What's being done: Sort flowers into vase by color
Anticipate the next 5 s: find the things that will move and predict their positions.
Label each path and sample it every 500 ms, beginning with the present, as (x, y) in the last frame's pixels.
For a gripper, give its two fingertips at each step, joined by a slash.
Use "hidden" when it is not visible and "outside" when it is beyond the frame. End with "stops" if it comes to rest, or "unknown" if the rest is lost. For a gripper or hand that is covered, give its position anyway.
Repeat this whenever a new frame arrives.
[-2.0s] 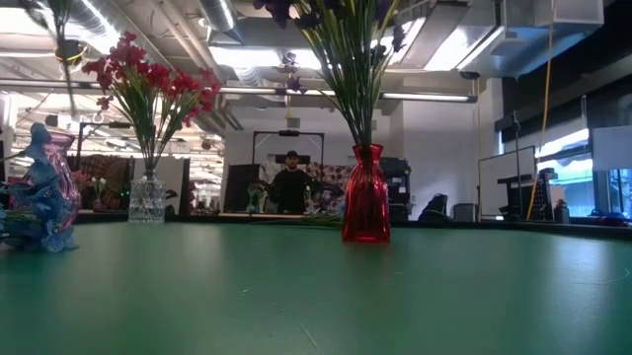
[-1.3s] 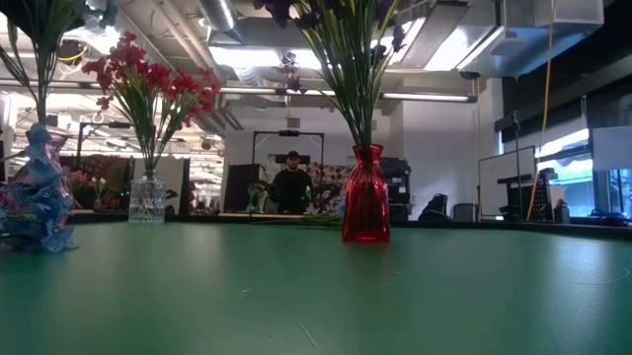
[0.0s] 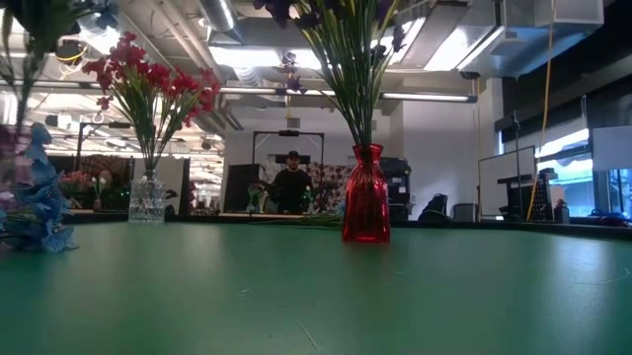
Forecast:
blue flower bunch: (38, 47) (51, 51) (53, 53) (55, 53) (57, 53) (55, 52) (45, 47) (41, 43) (41, 41) (37, 41) (34, 42)
pink glass vase: (8, 181) (32, 182) (30, 182) (27, 182) (23, 182) (16, 181) stops
robot's left gripper: (55, 59)/(47, 49) (68, 61)/(61, 51) (81, 76)/(81, 65) (75, 75)/(75, 63) (83, 70)/(84, 59) (72, 61)/(73, 53) (84, 43)/(78, 22) (70, 39)/(55, 13) (80, 28)/(76, 26) (79, 29)/(49, 14) (79, 30)/(49, 15)

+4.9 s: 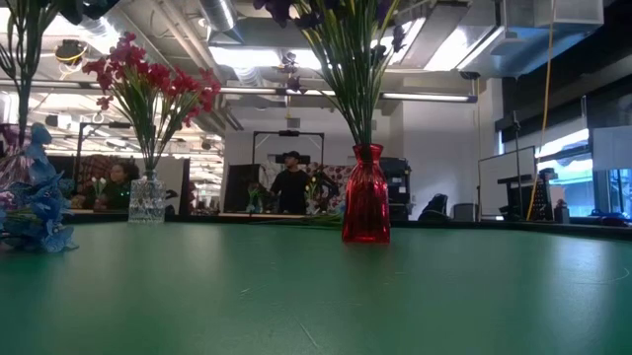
blue flower bunch: (34, 41) (35, 45) (40, 50) (25, 51) (21, 54) (16, 54) (19, 56) (26, 57) stops
robot's left gripper: (79, 30)/(48, 14) (85, 35)/(60, 20) (96, 48)/(70, 29) (77, 49)/(47, 20) (68, 58)/(46, 32) (29, 44)/outside (57, 11)/outside outside outside outside outside
robot's right gripper: outside outside outside outside/(105, 27) outside/(63, 51) outside/(56, 56) outside/(48, 51) outside/(61, 1) outside outside outside

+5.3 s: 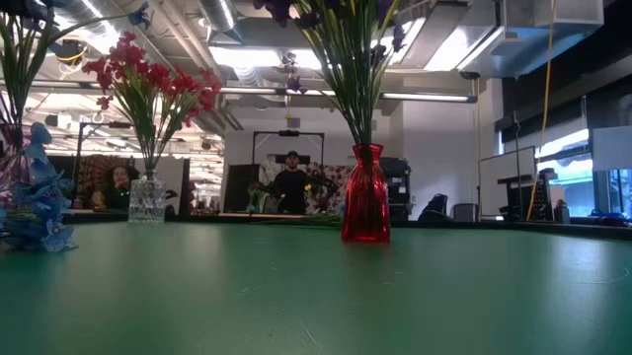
blue flower bunch: (36, 202) (36, 202) (36, 202) (34, 208) (47, 133) hidden hidden hidden (32, 20) (32, 37) (33, 47)

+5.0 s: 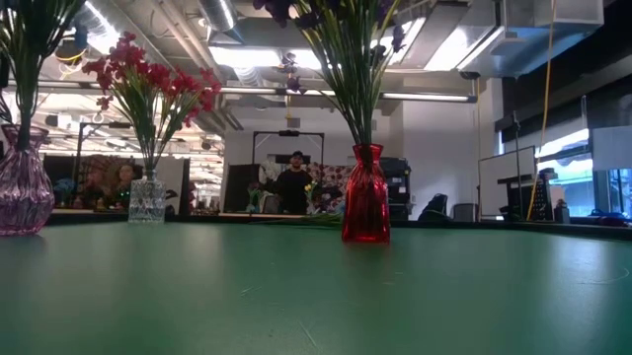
blue flower bunch: (33, 47) (32, 49) (32, 49) (32, 49) (32, 49) (32, 49) (33, 50) (40, 51) (47, 52) stops
robot's left gripper: outside outside outside outside outside outside outside outside (68, 2)/(68, 2) outside outside

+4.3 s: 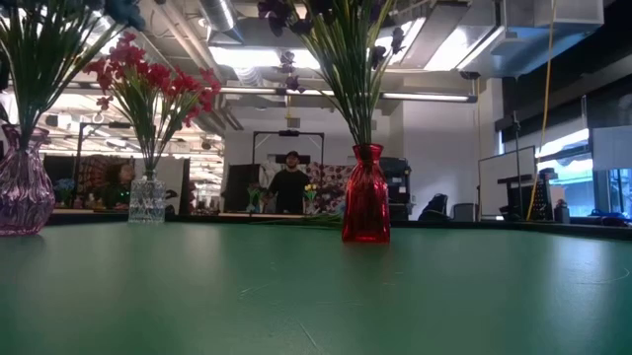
blue flower bunch: (324, 219) (324, 219) (324, 219) (324, 219) (324, 219) (324, 219) (324, 219) (324, 219) (324, 219) (324, 219) (344, 218)
robot's left gripper: (68, 6)/outside outside outside outside outside outside stops
robot's right gripper: outside outside outside outside (350, 56)/(363, 69) (374, 143)/(380, 147) (365, 162)/(370, 169) (371, 177)/(374, 181) (353, 189)/(356, 191) (361, 223)/(366, 225) (372, 227)/(372, 227)

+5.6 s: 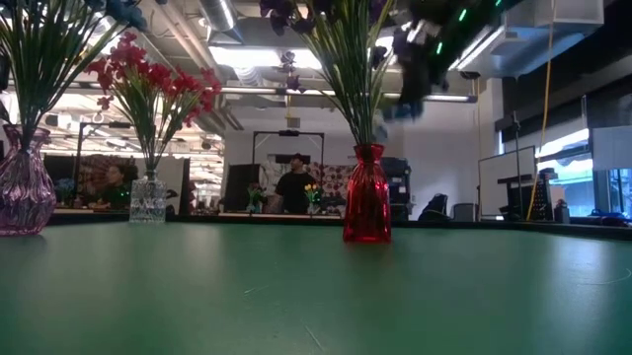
robot's right gripper: (396, 115)/(397, 115) outside outside outside outside outside outside outside outside outside outside

